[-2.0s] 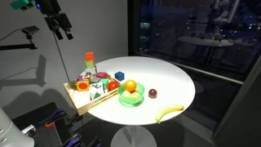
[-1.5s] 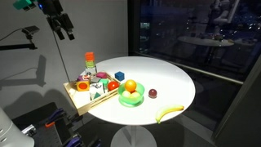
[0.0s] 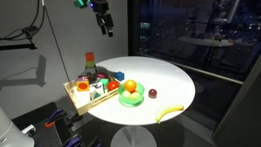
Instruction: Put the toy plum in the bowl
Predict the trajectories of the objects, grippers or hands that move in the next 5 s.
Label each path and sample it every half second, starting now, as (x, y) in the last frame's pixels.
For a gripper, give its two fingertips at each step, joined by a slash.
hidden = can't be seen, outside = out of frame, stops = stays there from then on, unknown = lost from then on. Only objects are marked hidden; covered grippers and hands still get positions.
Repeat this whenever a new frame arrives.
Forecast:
black robot gripper: (104, 34)/(111, 36) (114, 37)/(121, 39) (123, 39)/(131, 42) (132, 42)/(140, 45) (132, 46)/(141, 49) (133, 49)/(143, 53) (135, 57)/(147, 62) (140, 66)/(150, 71) (144, 74)/(154, 80) (147, 80)/(157, 86) (149, 84)/(158, 90)

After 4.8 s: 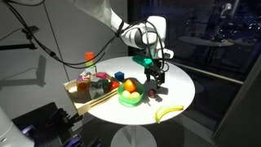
dark purple toy plum: (153, 94) (153, 94) (153, 94) (153, 94) (155, 95) (156, 87) (151, 84) (144, 86) (139, 88) stops
black robot gripper: (148, 82)/(158, 89) (149, 86)/(159, 93) (150, 90)/(158, 97) (152, 93)/(157, 99) (153, 94)/(158, 99) (153, 86)/(158, 90) (150, 82)/(155, 87) (142, 85)/(147, 89) (134, 84)/(141, 88) (128, 79)/(136, 83) (122, 73)/(132, 78)

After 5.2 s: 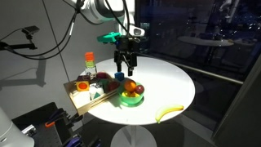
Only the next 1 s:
black robot gripper: (119, 71)/(130, 76) (108, 66)/(119, 70) (98, 61)/(110, 65)

